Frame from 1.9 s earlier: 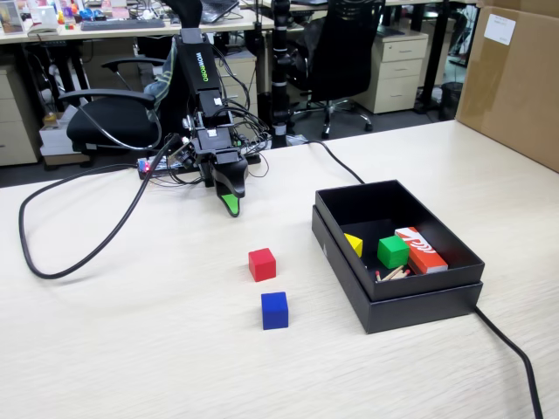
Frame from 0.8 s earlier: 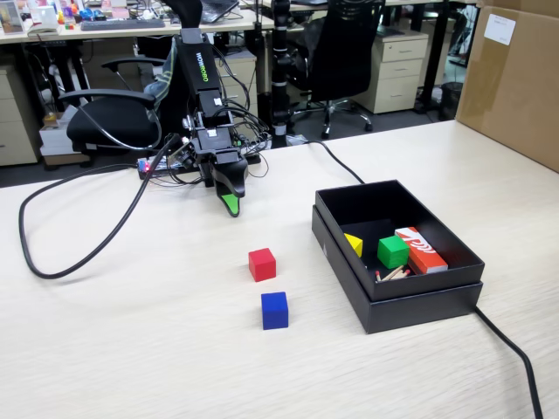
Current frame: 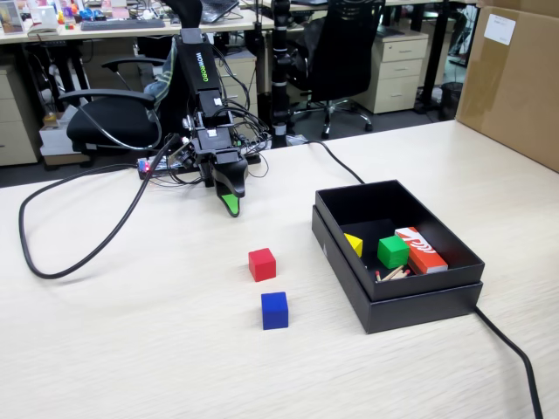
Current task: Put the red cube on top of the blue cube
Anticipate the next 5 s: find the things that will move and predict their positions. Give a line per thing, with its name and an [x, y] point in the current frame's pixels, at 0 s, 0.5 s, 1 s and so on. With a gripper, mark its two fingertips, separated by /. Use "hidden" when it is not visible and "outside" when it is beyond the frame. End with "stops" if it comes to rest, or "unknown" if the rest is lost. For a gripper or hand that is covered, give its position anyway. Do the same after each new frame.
black robot gripper: [235, 216]/[240, 196] [235, 216]/[240, 196] [235, 216]/[240, 196] [235, 216]/[240, 197] [234, 216]/[239, 198] [235, 208]/[240, 197] [246, 220]/[258, 210] [252, 235]/[268, 232] [252, 250]/[269, 256] [251, 260]/[267, 270] [253, 265]/[265, 275]

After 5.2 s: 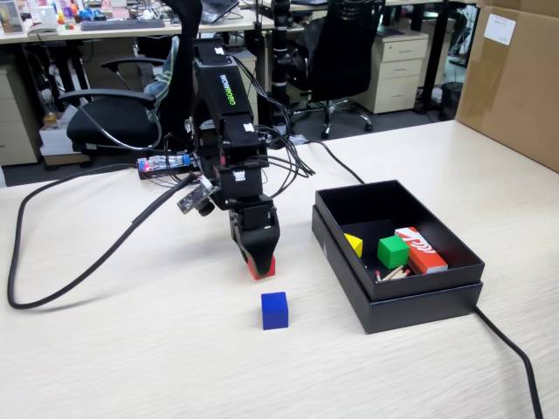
red cube: [261, 264] [264, 244] [274, 244] [271, 276] [271, 280] [271, 284] [273, 285] [274, 285] [275, 283] [276, 287] [277, 292]
black robot gripper: [254, 266]/[263, 275] [258, 253]/[263, 258] [266, 253]/[271, 259] [263, 281]/[266, 292] [263, 285]/[266, 296] [263, 289]/[266, 300] [265, 291]/[268, 302] [266, 291]/[270, 302] [266, 289]/[270, 300] [267, 289]/[271, 299] [267, 277]/[275, 285]

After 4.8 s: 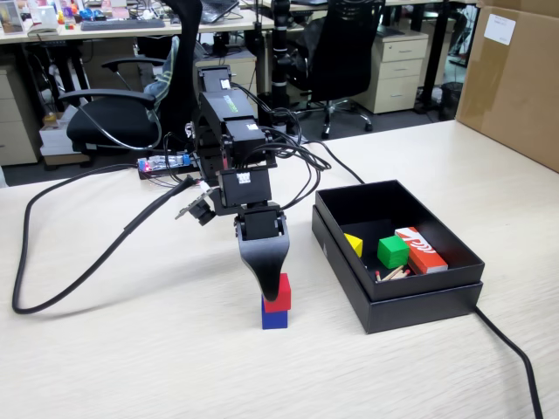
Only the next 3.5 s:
black robot gripper: [266, 289]/[272, 299] [267, 260]/[280, 264] [257, 229]/[271, 228] [242, 217]/[249, 211] [236, 222]/[238, 207] [237, 222]/[240, 201] stops

